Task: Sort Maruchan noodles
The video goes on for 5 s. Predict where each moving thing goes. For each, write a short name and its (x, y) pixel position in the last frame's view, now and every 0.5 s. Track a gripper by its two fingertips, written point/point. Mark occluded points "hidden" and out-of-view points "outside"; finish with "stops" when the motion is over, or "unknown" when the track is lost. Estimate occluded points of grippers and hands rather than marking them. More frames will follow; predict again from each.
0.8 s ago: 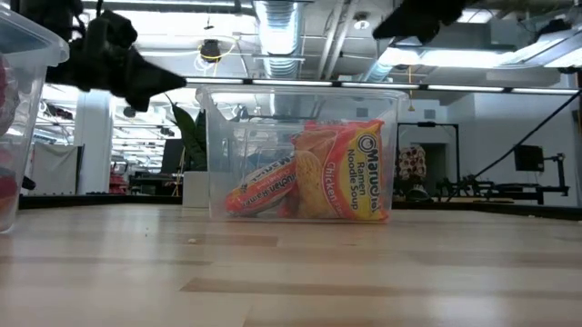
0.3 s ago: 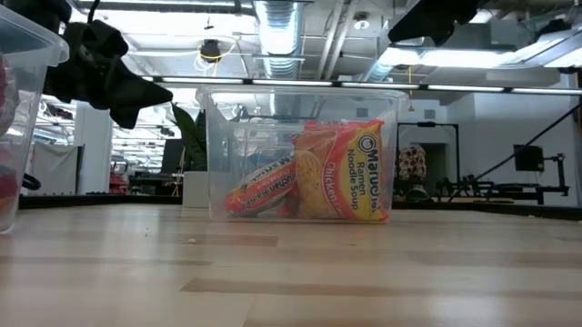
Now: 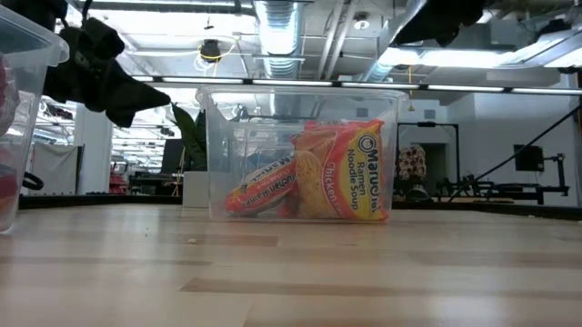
robot's left gripper: (169, 98)/(169, 98) (156, 106)/(156, 106) (141, 81)/(141, 81) stops
robot's right gripper: (397, 41)/(397, 41) (405, 50)/(404, 50) (405, 49)/(405, 50) (405, 49)/(405, 50) (417, 45)/(416, 46) (432, 78)/(432, 79) (447, 79)/(446, 80) (450, 90)/(449, 90) (450, 115)/(449, 115) (450, 119)/(449, 120) (450, 110)/(450, 111)

